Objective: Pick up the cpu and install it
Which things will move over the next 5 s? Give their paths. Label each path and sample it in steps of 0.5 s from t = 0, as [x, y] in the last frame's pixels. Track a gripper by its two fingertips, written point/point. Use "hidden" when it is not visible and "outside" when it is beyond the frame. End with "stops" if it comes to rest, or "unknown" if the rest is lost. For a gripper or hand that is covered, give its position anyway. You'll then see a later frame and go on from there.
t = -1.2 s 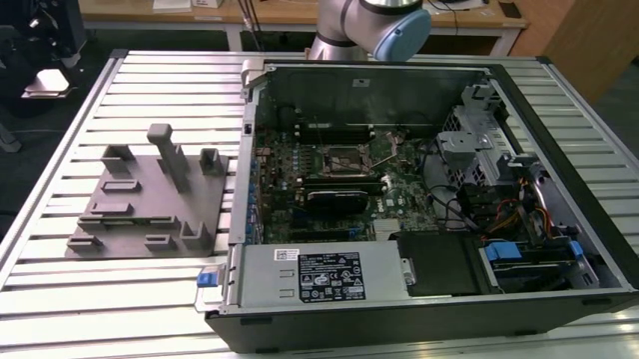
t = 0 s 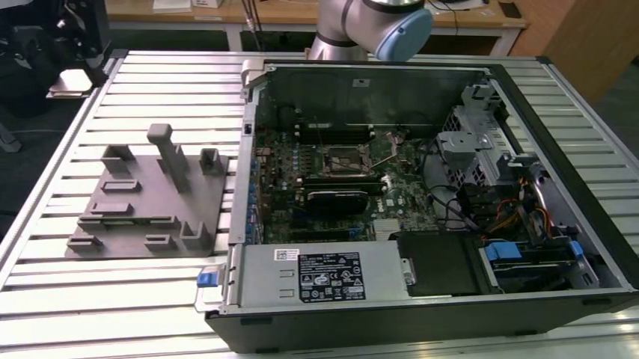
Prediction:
square silver CPU: [72, 84] [81, 84] [90, 83] [99, 83] [108, 83] [117, 83] [127, 83] [136, 83] [145, 83] [157, 83] [170, 83]
gripper: [104, 95]/[66, 95] [113, 95]/[75, 95] [121, 95]/[83, 95] [130, 95]/[93, 95] [138, 95]/[100, 95] [147, 95]/[110, 95] [156, 95]/[119, 95] [165, 95]/[128, 95] [173, 95]/[136, 95] [182, 95]/[145, 95] [193, 95]/[156, 95]

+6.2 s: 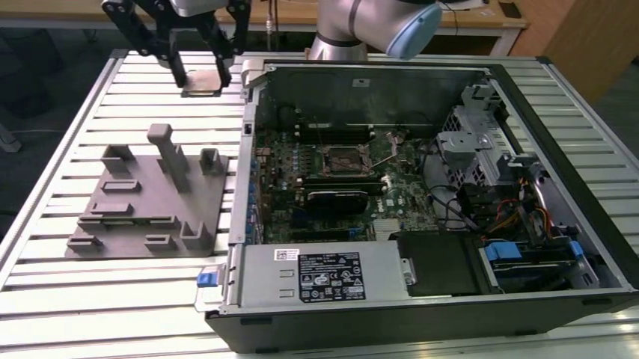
square silver CPU: [202, 83] [216, 83] [228, 83] [242, 83] [256, 83] [269, 83] [282, 83] [294, 84] [307, 85] [320, 86] [328, 90]
gripper: [225, 94]/[189, 95] [238, 94]/[202, 95] [251, 94]/[215, 95] [263, 94]/[227, 95] [276, 94]/[240, 95] [288, 94]/[252, 95] [300, 94]/[265, 94] [312, 93]/[277, 93] [325, 94]/[291, 94] [335, 96]/[301, 96] [343, 100]/[310, 100]

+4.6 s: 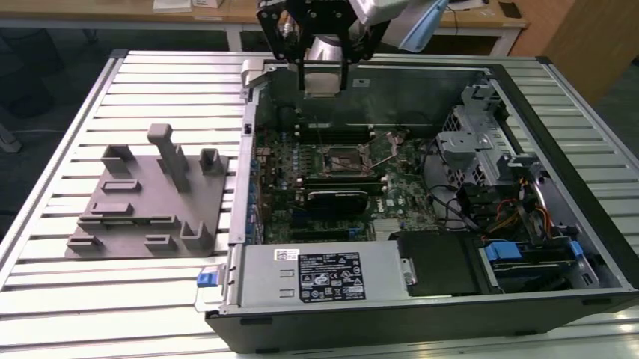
square silver CPU: [323, 86] [329, 91] [335, 97] [341, 104] [345, 110] [345, 114] [346, 119] [347, 124] [348, 128] stops
gripper: [337, 96]/[303, 96] [344, 101]/[311, 101] [350, 106]/[317, 106] [355, 112]/[323, 112] [359, 119]/[327, 119] [359, 124]/[329, 124] [360, 128]/[329, 128] [360, 132]/[330, 132] [360, 136]/[331, 136] stops

